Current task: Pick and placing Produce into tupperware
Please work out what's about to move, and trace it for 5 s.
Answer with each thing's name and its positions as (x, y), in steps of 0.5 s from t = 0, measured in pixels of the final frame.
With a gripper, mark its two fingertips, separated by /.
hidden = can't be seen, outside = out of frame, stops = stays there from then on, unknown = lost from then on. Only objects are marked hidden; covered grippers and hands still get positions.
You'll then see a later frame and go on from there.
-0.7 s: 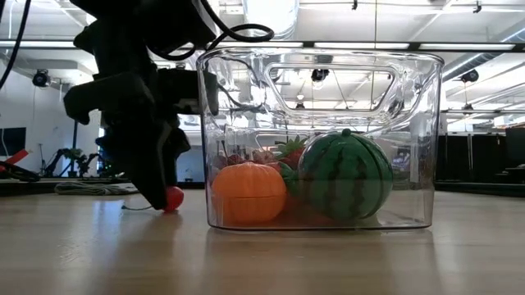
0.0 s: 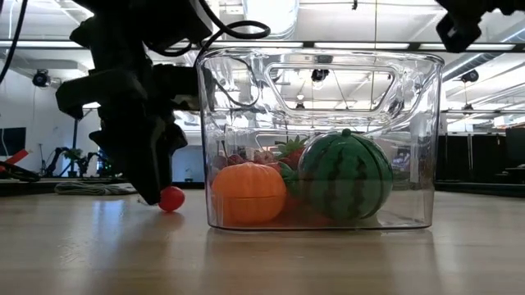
red toy cherry with stem: (171, 198) (172, 199) (173, 199) (179, 177) (201, 163) (231, 162) (261, 161) (267, 161) stops
robot's left gripper: (165, 201)/(156, 200) (172, 200)/(163, 200) (173, 201)/(164, 200) (176, 204)/(171, 205) (222, 71)/(218, 65) (282, 86)/(282, 70) (243, 35)/(241, 4) (163, 49)/(149, 20) (136, 65)/(122, 54) (116, 49)/(87, 14) (122, 84)/(95, 63)
robot's right gripper: outside outside/(443, 31) (436, 68)/(421, 87) stops

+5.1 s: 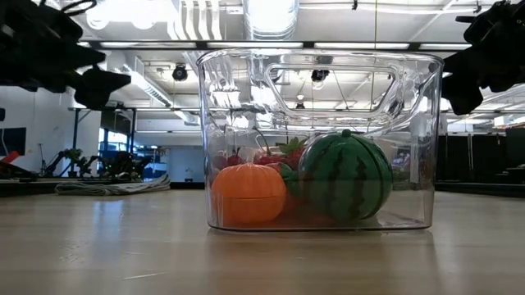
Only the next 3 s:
robot's left gripper: (129, 91)/(107, 73) (136, 99)/(121, 84) stops

